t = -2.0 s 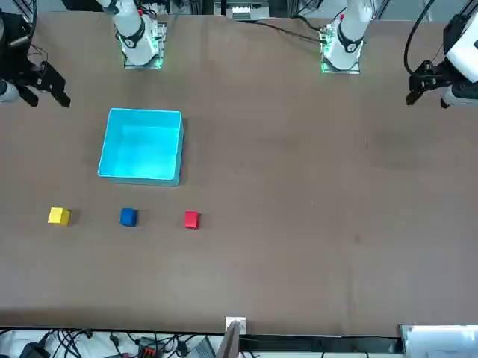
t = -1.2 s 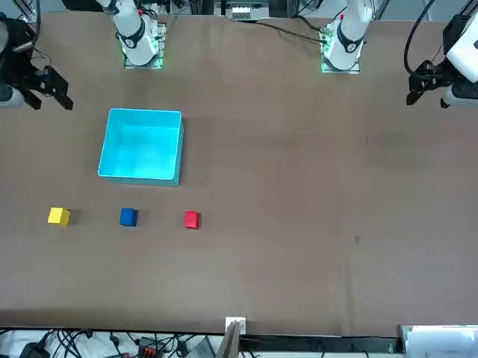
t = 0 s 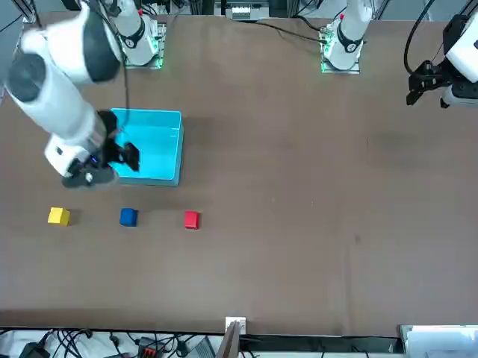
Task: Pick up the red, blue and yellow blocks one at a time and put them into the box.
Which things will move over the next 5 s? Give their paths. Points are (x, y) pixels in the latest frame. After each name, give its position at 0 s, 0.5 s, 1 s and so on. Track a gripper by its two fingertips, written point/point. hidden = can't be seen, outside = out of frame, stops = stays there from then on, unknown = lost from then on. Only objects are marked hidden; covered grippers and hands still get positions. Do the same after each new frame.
red block: (192, 220) (192, 220) (192, 220) (192, 220) (192, 220) (192, 220) (192, 220) (190, 220) (187, 220) (183, 221) (167, 201)
left gripper: (136, 169)/(108, 170) (166, 195)/(140, 196) (182, 210)/(158, 210) (193, 214)/(169, 215) (203, 219)/(180, 219) (204, 219)/(182, 220) (203, 219)/(183, 219) (200, 219)/(182, 219) (196, 219)/(178, 219) (193, 219)/(175, 219) (178, 198)/(158, 199)

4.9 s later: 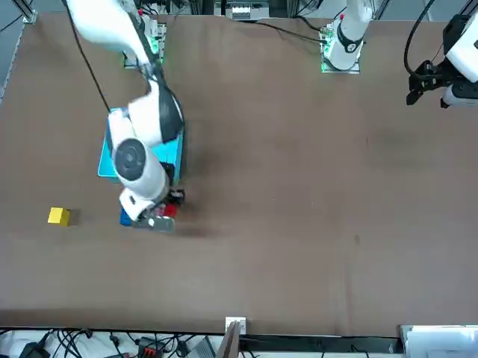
red block: (169, 209) (161, 178) (153, 148) (156, 146) (158, 145) (161, 148) stops
left gripper: (180, 205)/(160, 207) (171, 175)/(152, 176) (163, 145)/(144, 146) (165, 144)/(147, 145) (167, 143)/(149, 145) (170, 144)/(148, 145) (155, 145)/(132, 147) (141, 170)/(116, 168) (136, 201)/(111, 198) (133, 209)/(111, 206) (135, 213)/(115, 208)

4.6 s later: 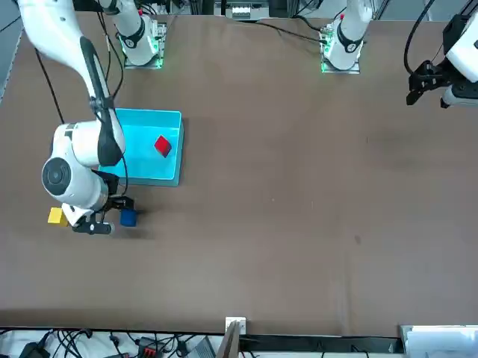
blue block: (128, 217) (128, 217) (128, 217) (128, 218) (127, 218) (122, 212) (114, 184) (131, 151) (144, 145) (147, 151) (146, 163)
left gripper: (132, 210)/(111, 206) (136, 214)/(116, 209) (139, 219)/(122, 213) (138, 219)/(121, 213) (137, 220)/(121, 214) (132, 214)/(117, 208) (123, 187)/(110, 179) (140, 154)/(126, 147) (152, 147)/(139, 141) (155, 148)/(142, 142) (149, 155)/(134, 146)

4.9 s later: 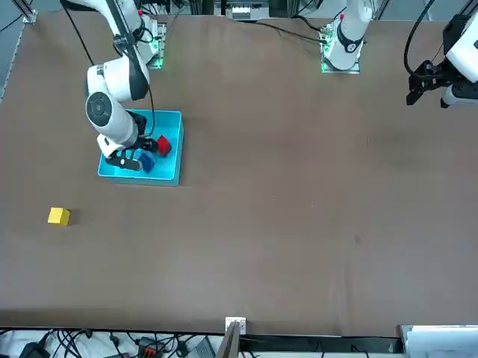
left gripper: (157, 151)/(142, 142) (125, 167)/(111, 158) (93, 184)/(80, 174) (72, 201)/(61, 190) (64, 211)/(54, 200) (62, 219)/(52, 207) (62, 220)/(53, 208) (63, 222)/(55, 210) (64, 223)/(56, 211) stops

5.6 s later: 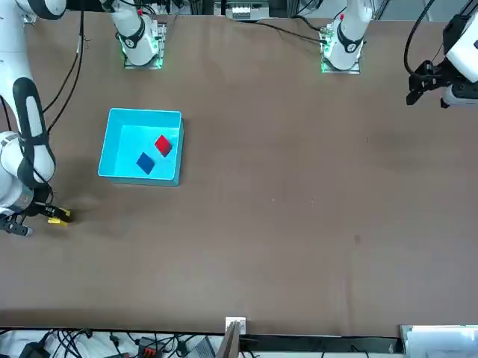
yellow block: (59, 216) (50, 214) (40, 198) (65, 175) (114, 158) (138, 151) (144, 149) (151, 147) stops
left gripper: (69, 222)/(61, 211) (59, 217)/(52, 208) (49, 201)/(42, 191) (75, 178)/(68, 169) (122, 162)/(117, 152) (146, 154)/(139, 144) (153, 152)/(145, 142) (159, 150)/(150, 140) (144, 149)/(133, 139) (126, 149)/(110, 140) (104, 152)/(76, 149)

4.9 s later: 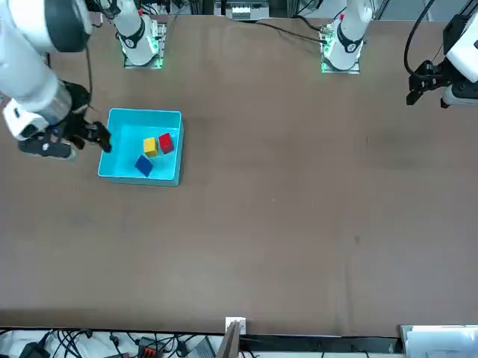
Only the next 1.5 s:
left gripper: (109, 151)/(81, 148) (89, 155)/(60, 153) (81, 145)/(51, 143) (78, 140)/(46, 138)

